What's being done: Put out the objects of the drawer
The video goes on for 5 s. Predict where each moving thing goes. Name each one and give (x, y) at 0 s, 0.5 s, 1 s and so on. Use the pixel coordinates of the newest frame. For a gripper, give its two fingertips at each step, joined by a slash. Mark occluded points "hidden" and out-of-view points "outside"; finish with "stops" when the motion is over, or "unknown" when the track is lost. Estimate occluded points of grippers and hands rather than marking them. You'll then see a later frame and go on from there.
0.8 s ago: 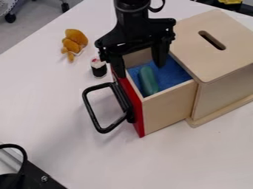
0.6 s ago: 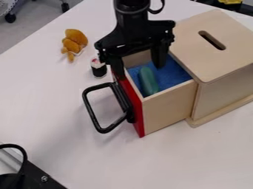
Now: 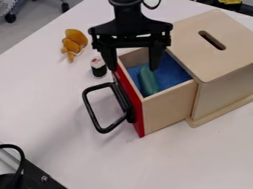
green toy cucumber: (149, 82) (149, 82) (149, 82) (149, 82) (148, 83) (145, 75) (141, 57) (122, 20) (113, 10) (117, 32) (119, 44)
black robot gripper: (113, 71)/(153, 71) (119, 69)/(154, 77) (128, 75)/(160, 84) (134, 82)/(163, 91) (137, 86)/(158, 93) (137, 75)/(155, 82) (132, 58)/(152, 67) (113, 24)/(133, 28) (104, 15)/(122, 19) (109, 36)/(124, 39) (111, 49)/(127, 51)

